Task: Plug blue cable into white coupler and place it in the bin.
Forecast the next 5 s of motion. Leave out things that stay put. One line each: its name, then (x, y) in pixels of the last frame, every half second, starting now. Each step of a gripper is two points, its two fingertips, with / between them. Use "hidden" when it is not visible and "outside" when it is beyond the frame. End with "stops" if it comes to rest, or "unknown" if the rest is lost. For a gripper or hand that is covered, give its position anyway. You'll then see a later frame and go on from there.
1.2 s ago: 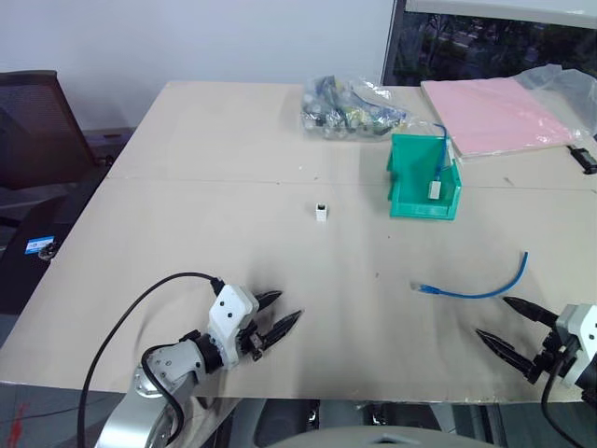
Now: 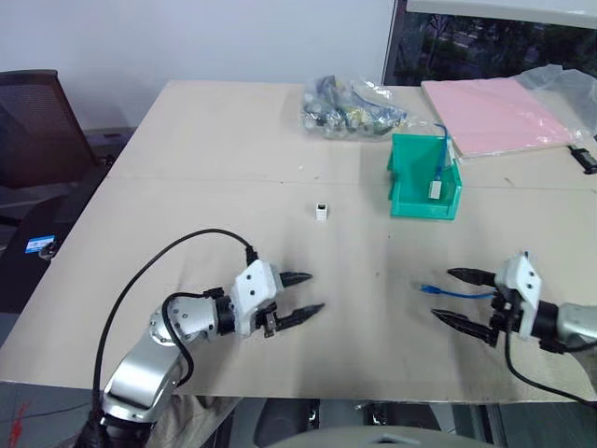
blue ethernet cable: (479, 291) (479, 291) (433, 260) (421, 252) (421, 251) (422, 252) (430, 246) (452, 233) (471, 223) (484, 216) (490, 212)
left gripper: (312, 276)/(326, 304) (325, 287)/(330, 320) (317, 270)/(321, 301) (335, 256)/(338, 284) (361, 245)/(362, 270) (370, 245)/(371, 264) (382, 248)/(384, 258) (401, 248)/(403, 253) (392, 237)/(398, 246) (364, 220)/(378, 238) (321, 202)/(342, 217)
right gripper: (447, 271)/(431, 310) (425, 279)/(422, 294) (385, 251)/(385, 264) (413, 251)/(401, 272) (459, 260)/(433, 290) (467, 270)/(440, 306) (451, 277)/(429, 311) (432, 250)/(418, 273) (427, 227)/(419, 241) (431, 223)/(425, 231) (435, 221)/(430, 226)

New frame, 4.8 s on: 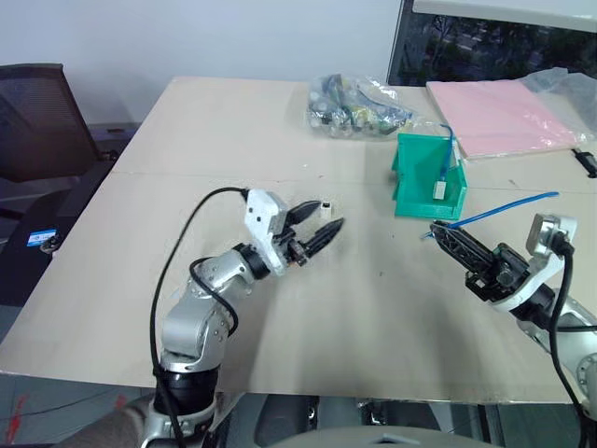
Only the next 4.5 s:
blue ethernet cable: (489, 213) (492, 211) (495, 209) (496, 205) (460, 203) (433, 212) (422, 213) (429, 192) (447, 158) (465, 124)
white coupler: (321, 213) hidden hidden (338, 214) (369, 258) (378, 270) (376, 272) (384, 254) (398, 223) (412, 192)
left gripper: (322, 202)/(344, 218) (319, 204)/(340, 214) (319, 204)/(340, 207) (333, 208)/(347, 212) (377, 256)/(380, 268) (387, 270)/(389, 284) (386, 272)/(388, 286) (378, 257)/(384, 277) (366, 232)/(380, 260) (354, 207)/(375, 244)
right gripper: (434, 221)/(429, 227) (437, 220)/(432, 225) (439, 217)/(435, 222) (437, 217)/(432, 221) (401, 237)/(397, 245) (381, 254)/(378, 264) (375, 261)/(373, 272) (384, 241)/(381, 251) (401, 204)/(398, 213) (419, 168)/(415, 175)

